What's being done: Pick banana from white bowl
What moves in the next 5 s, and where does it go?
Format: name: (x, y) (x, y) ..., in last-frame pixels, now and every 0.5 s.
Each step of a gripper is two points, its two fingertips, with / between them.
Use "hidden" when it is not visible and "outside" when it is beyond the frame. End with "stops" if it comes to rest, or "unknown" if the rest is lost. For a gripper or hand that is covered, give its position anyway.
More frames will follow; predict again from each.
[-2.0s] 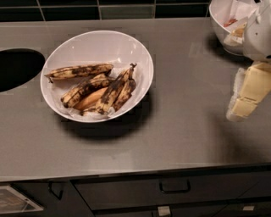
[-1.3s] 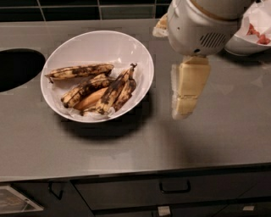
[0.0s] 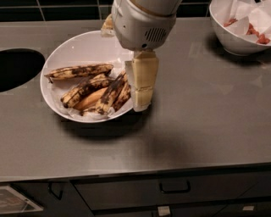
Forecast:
robot gripper: (139, 109)/(103, 34) (138, 111)/(99, 42) (140, 112)/(98, 46) (132, 105)/(87, 43) (126, 101)/(81, 44) (129, 103)/(86, 46) (133, 103)/(90, 48) (132, 97)/(89, 46) (130, 91)/(87, 44) (127, 91)/(91, 51) (124, 92)/(95, 58)

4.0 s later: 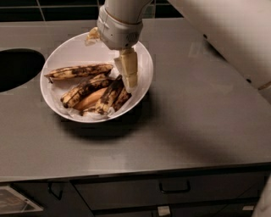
robot gripper: (130, 91)/(87, 44) (127, 91)/(91, 51) (124, 92)/(95, 58) (121, 92)/(95, 63) (117, 92)/(94, 68) (115, 93)/(92, 70) (113, 91)/(89, 68) (112, 90)/(87, 67) (113, 93)/(88, 69) (114, 96)/(90, 72) (116, 98)/(91, 75)

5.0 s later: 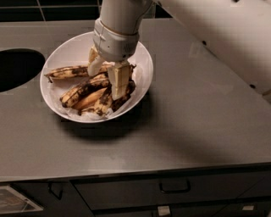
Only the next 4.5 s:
robot gripper: (116, 98)/(91, 75) (117, 100)/(93, 76) (119, 101)/(95, 77) (120, 102)/(97, 79) (120, 102)/(97, 80) (121, 103)/(98, 81) (118, 101)/(100, 84) (114, 99)/(103, 87) (113, 97)/(103, 86) (112, 95)/(103, 84)

